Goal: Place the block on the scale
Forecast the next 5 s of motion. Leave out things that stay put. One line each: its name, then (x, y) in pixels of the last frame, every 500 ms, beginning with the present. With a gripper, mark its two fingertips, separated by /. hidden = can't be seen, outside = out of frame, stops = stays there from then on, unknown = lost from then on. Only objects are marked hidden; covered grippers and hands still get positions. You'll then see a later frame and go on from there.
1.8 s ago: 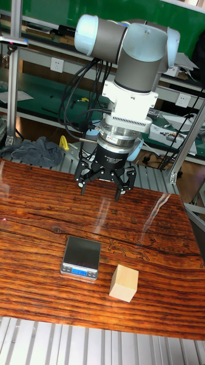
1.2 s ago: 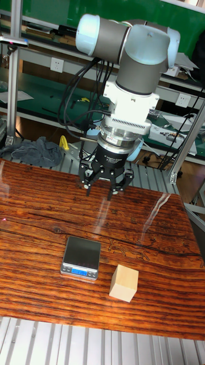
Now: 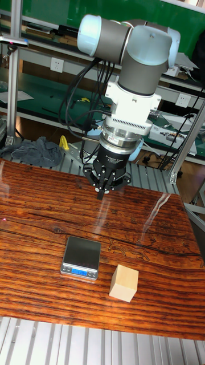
black two-finger gripper: (99, 199)/(101, 200) (103, 205)/(106, 205) (107, 209)/(110, 210) (116, 221)/(119, 222) (118, 222)/(121, 223) (120, 223)/(123, 223) (122, 221)/(124, 221) (123, 219)/(126, 219) (134, 230)/(136, 230) (144, 240)/(147, 241) (139, 246)/(151, 251)

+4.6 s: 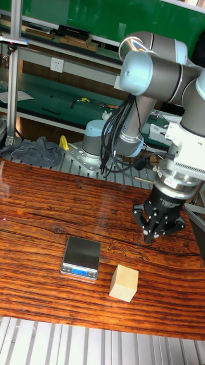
black two-finger gripper: (146, 242)/(149, 243) (138, 247)/(151, 253) (129, 253)/(153, 262) (123, 257)/(154, 269) (123, 261)/(152, 272) (123, 265)/(152, 276) (122, 267)/(151, 276) (121, 266)/(149, 275) (120, 267)/(147, 275) (118, 273)/(147, 280) (117, 278)/(147, 285)

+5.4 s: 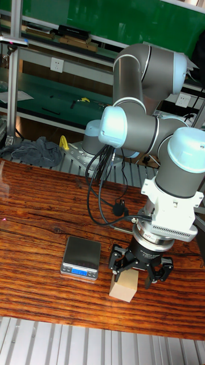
wooden block: (124, 283) (124, 283) (124, 283) (124, 283) (124, 283) (124, 283) (124, 283) (123, 282) (120, 275) (116, 268) (111, 262)
black two-finger gripper: (116, 281)/(147, 288) (116, 282)/(146, 289) (116, 284)/(145, 290) (116, 285)/(144, 292) (111, 283)/(140, 293) (112, 282)/(139, 291) (112, 281)/(138, 289) (112, 278)/(136, 286) (109, 271)/(134, 278) (105, 264)/(129, 270) (100, 260)/(124, 264)

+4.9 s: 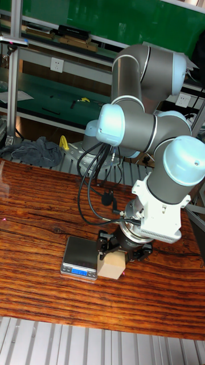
wooden block: (112, 262) (107, 262) (103, 262) (102, 264) (101, 268) (101, 263) (101, 258) (98, 254) (93, 251) (93, 249) (92, 248)
black two-finger gripper: (101, 259)/(125, 264) (97, 260)/(121, 263) (92, 260)/(117, 263) (91, 262)/(115, 265) (91, 266)/(115, 269) (91, 260)/(115, 264) (91, 254)/(116, 258) (88, 250)/(112, 254) (83, 248)/(107, 251) (82, 247)/(106, 249) (82, 246)/(106, 247)

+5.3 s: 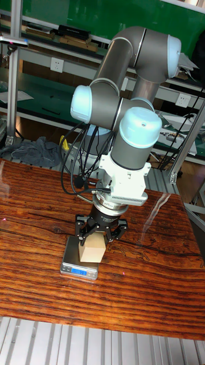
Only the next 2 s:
black two-finger gripper: (82, 245)/(106, 246) (83, 245)/(104, 246) (83, 245)/(102, 246) (86, 245)/(100, 246) (97, 246)/(100, 247)

